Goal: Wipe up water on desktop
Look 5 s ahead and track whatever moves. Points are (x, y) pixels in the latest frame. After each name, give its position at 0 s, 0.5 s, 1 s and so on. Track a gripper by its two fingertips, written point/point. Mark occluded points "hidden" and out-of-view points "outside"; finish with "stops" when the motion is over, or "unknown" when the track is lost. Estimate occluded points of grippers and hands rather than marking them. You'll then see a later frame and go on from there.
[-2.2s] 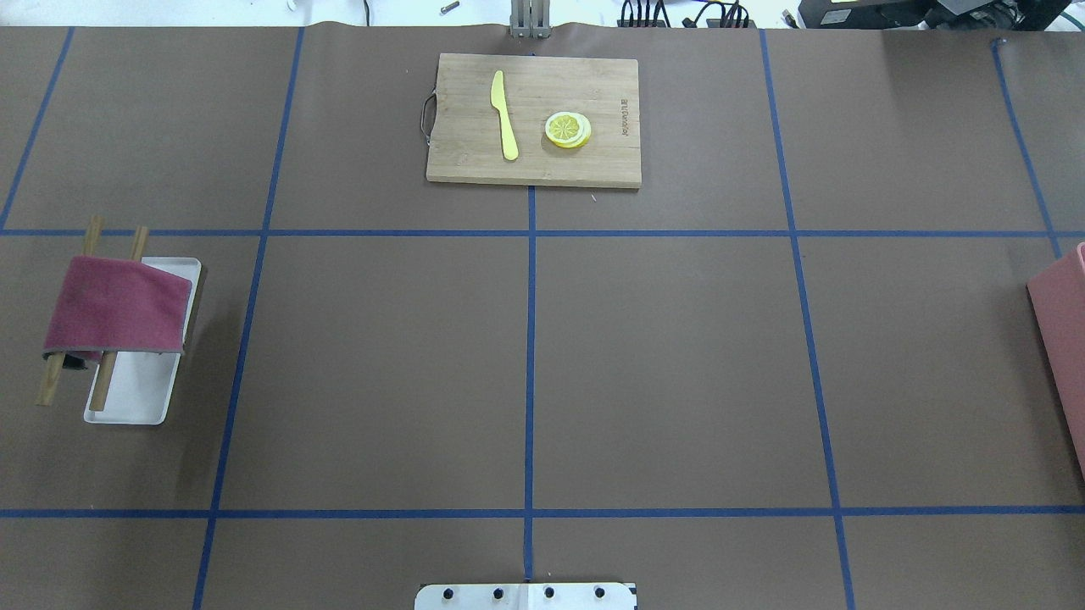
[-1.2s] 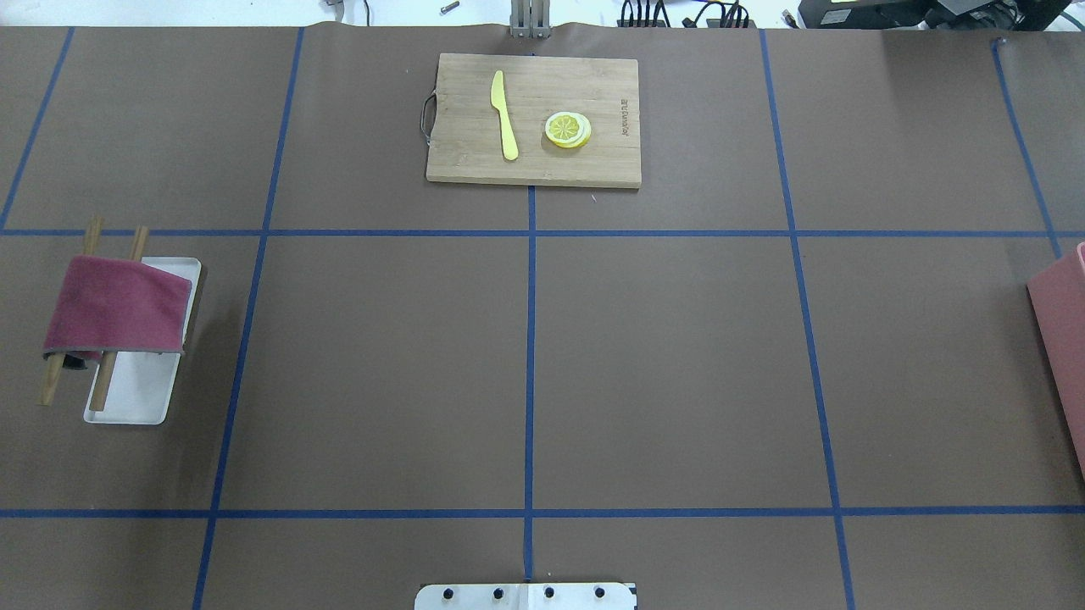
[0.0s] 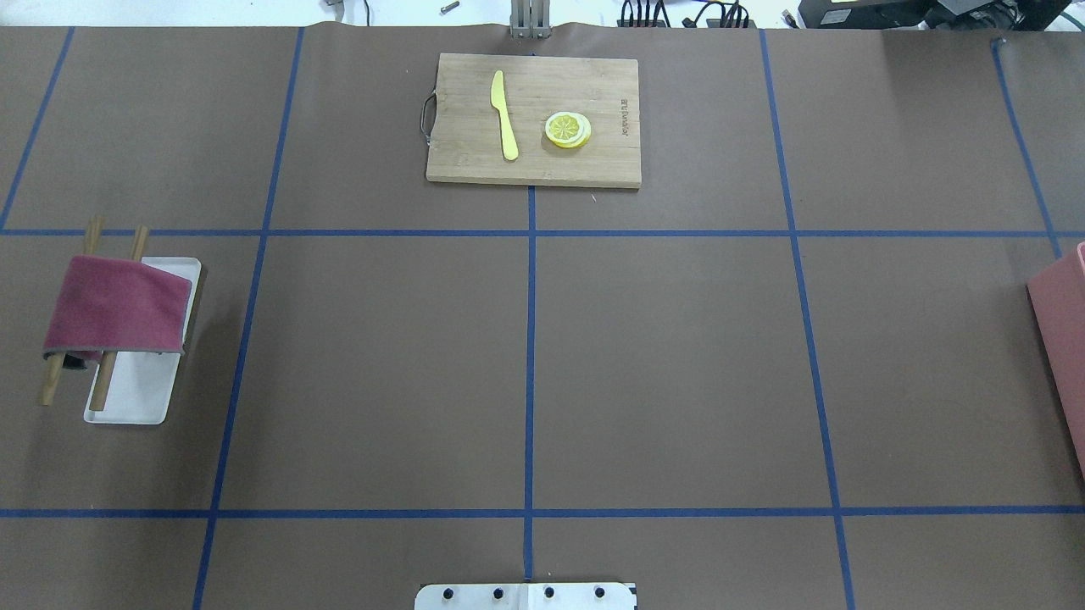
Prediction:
robot's left gripper: outside outside outside outside outside/(18, 279) outside/(56, 277) (45, 293)/(103, 287) (54, 301)/(108, 297) (48, 299)/(97, 296) (63, 296)/(82, 295) (66, 290)/(68, 290)

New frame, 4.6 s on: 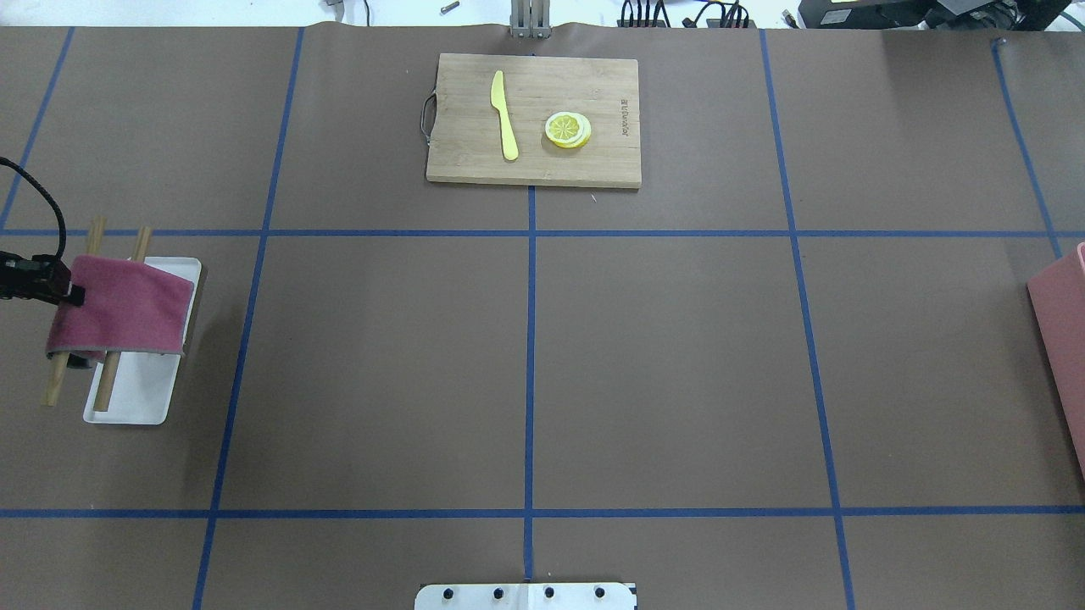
pink cloth: (120, 308) (110, 295) (121, 269) (223, 241) (431, 235) (579, 241) (660, 242) (693, 238) (701, 233) (709, 228) (718, 221)
robot's left gripper: (67, 296)/(79, 295) (61, 284)/(63, 284) (62, 263)/(65, 262) (183, 203)/(185, 203) (411, 206)/(414, 205) (593, 200)/(596, 199) (673, 202)/(675, 200) (704, 196)/(707, 195) (704, 194)/(706, 193) (706, 182)/(708, 180) (715, 177)/(717, 175)
robot's right gripper: outside outside outside outside (1025, 281)/(1072, 260) (905, 280)/(945, 255) (830, 284)/(866, 252) (781, 288)/(816, 250) (774, 296)/(807, 253) (759, 294)/(794, 250) (738, 286)/(777, 243)

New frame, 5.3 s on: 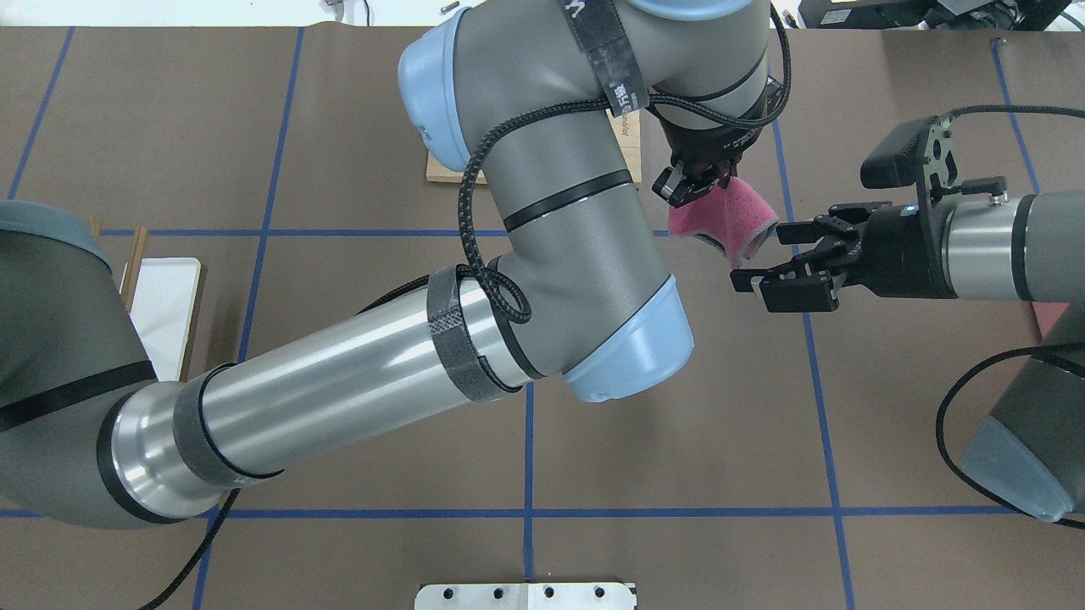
pink cloth: (724, 217) (730, 220) (737, 224) (748, 227) (795, 224) (842, 221) (990, 236) (976, 280) (879, 326) (744, 375) (688, 397)
robot's left gripper: (720, 177)/(722, 174) (732, 184)/(734, 182) (737, 185)/(739, 183) (739, 185)/(741, 182) (718, 198)/(752, 163) (627, 193)/(681, 132) (513, 201)/(562, 145) (401, 217)/(454, 175) (245, 210)/(308, 184) (142, 197)/(209, 183) (67, 191)/(137, 183)
robot's right gripper: (733, 279)/(775, 235) (733, 270)/(774, 229) (734, 260)/(757, 238) (743, 249)/(745, 248) (748, 252)/(749, 251) (825, 258)/(826, 257) (995, 270)/(997, 270) (990, 309)/(992, 308) (878, 348)/(880, 348) (743, 390)/(745, 390) (663, 417)/(665, 418)

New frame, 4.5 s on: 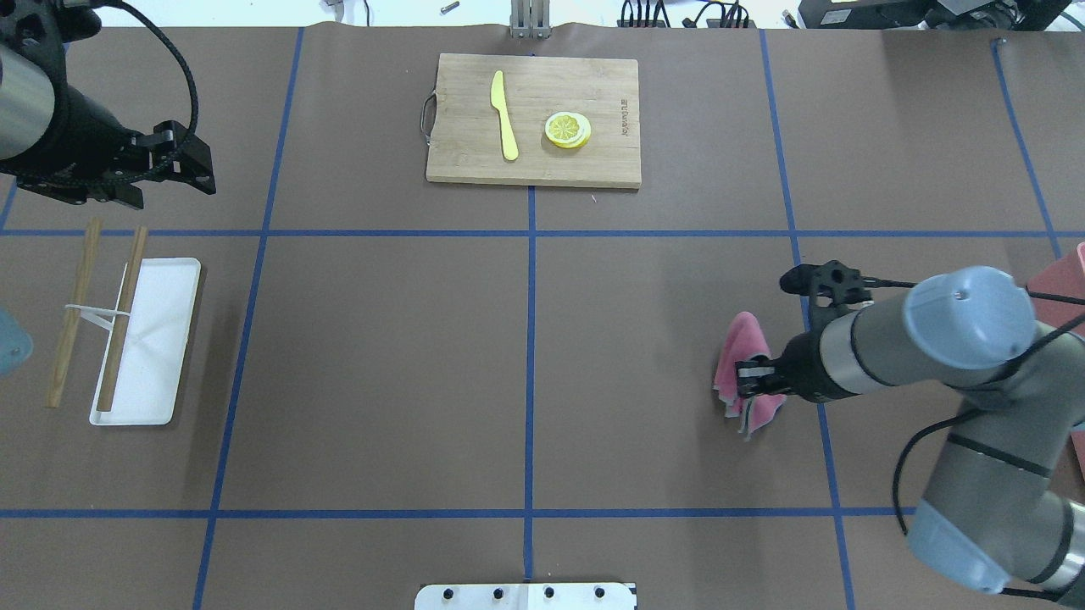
pink cloth: (746, 374) (690, 396) (778, 397) (884, 401) (827, 409) (726, 437) (692, 440) (833, 426) (935, 387) (1053, 339) hidden
robot's left gripper: (144, 197)/(211, 183) (71, 191)/(141, 183) (24, 197)/(97, 191) (17, 200)/(90, 194) (1, 207)/(75, 202) outside outside outside outside outside outside
robot's right gripper: (750, 389)/(751, 389) (663, 417)/(665, 417) (767, 415)/(769, 416) (898, 419)/(900, 419) (829, 421)/(831, 420) (669, 460)/(671, 460) (665, 452)/(667, 453) (835, 443)/(837, 443) (945, 410)/(947, 409) outside outside

